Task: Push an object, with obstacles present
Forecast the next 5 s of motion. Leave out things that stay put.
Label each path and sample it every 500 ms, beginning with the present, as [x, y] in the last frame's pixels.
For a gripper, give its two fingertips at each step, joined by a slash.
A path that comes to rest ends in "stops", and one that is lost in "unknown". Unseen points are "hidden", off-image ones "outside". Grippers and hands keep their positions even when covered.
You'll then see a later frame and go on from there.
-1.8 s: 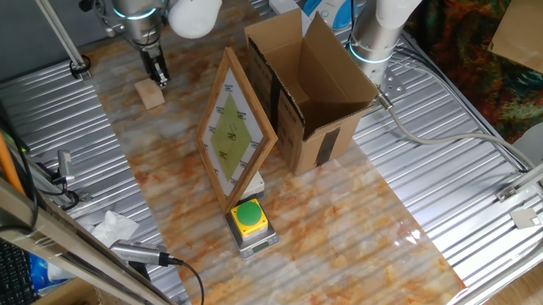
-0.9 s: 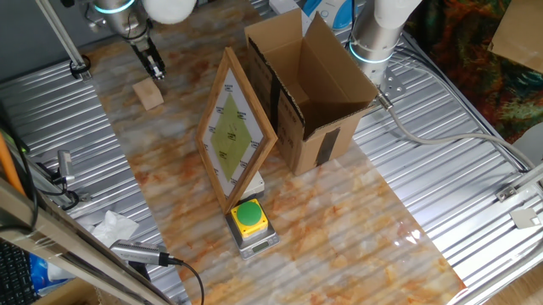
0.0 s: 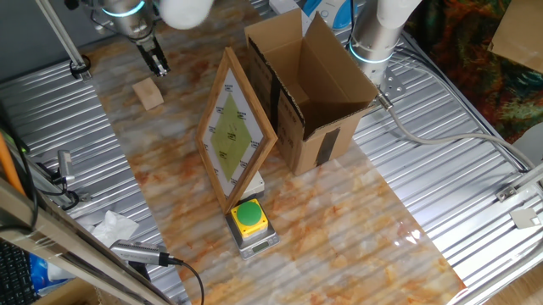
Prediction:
gripper: [163, 77]/[163, 77] [163, 77]/[163, 77] [164, 76]/[164, 76] [163, 77]/[163, 77] [163, 77]/[163, 77] [157, 74]/[157, 74] [151, 75]/[151, 75] [147, 75]/[147, 75] [146, 79]/[146, 79] stops

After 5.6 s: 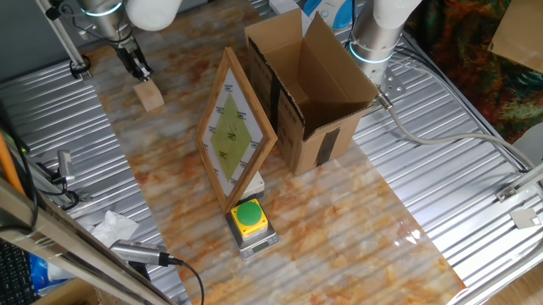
wooden block: [148, 96] [149, 98] [152, 103] [154, 108] [155, 111] [156, 115] [157, 119] stops
gripper: [145, 86]/[145, 86] [146, 89]/[146, 89] [146, 96]/[146, 96] [146, 102]/[146, 102] [145, 108]/[145, 108] [144, 115]/[144, 115] [143, 122]/[143, 122] [142, 125]/[142, 125] [138, 114]/[138, 114] [140, 108]/[140, 108] [154, 103]/[154, 103]

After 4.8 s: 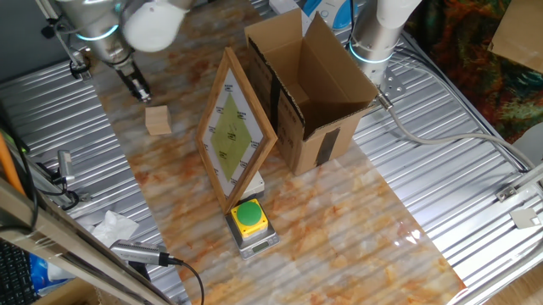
wooden block: [158, 120] [158, 120] [158, 120] [158, 120] [158, 122] [159, 126] [159, 129] [160, 133] [160, 138] [165, 141] [169, 143]
gripper: [150, 103]/[150, 103] [157, 105]/[157, 105] [158, 106]/[158, 106] [156, 108]/[156, 108] [155, 112]/[155, 112] [154, 115]/[154, 115] [152, 120]/[152, 120] [151, 125]/[151, 125] [149, 134]/[149, 134] [152, 139]/[152, 139] [156, 144]/[156, 144]

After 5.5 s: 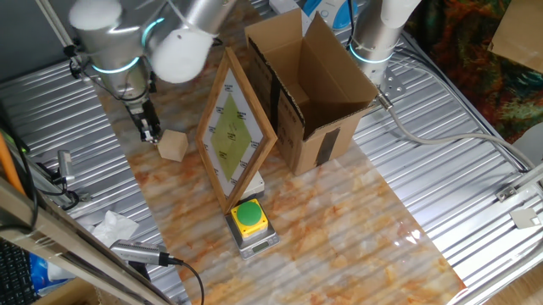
gripper: [155, 143]/[155, 143] [153, 136]/[153, 136] [165, 125]/[165, 125] [175, 128]/[175, 128] [183, 132]/[183, 132] [187, 133]/[187, 133] [186, 133]/[186, 133] [184, 131]/[184, 131] [183, 129]/[183, 129] stops

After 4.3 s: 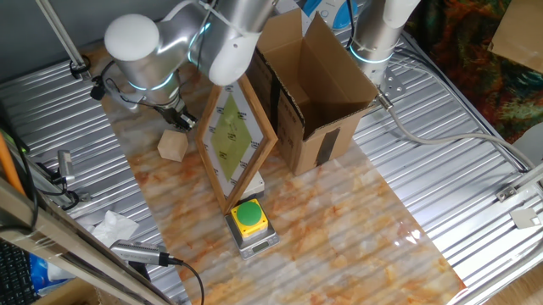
wooden block: [173, 146] [173, 146] [173, 146] [173, 146] [173, 146] [173, 146] [170, 149] [167, 154] [165, 158] [162, 162] [160, 164]
gripper: [182, 128]/[182, 128] [180, 127]/[180, 127] [180, 128]/[180, 128] [179, 130]/[179, 130] [179, 131]/[179, 131] [177, 135]/[177, 135] [175, 138]/[175, 138] [173, 142]/[173, 142] [171, 147]/[171, 147] [169, 153]/[169, 153] [172, 156]/[172, 156]

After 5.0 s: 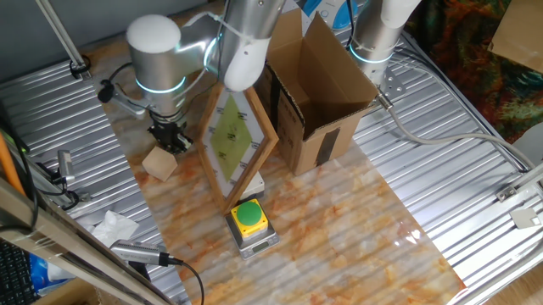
gripper: [173, 156]/[173, 156] [166, 146]/[166, 146] [162, 138]/[162, 138] [155, 133]/[155, 133] [147, 126]/[147, 126] stops

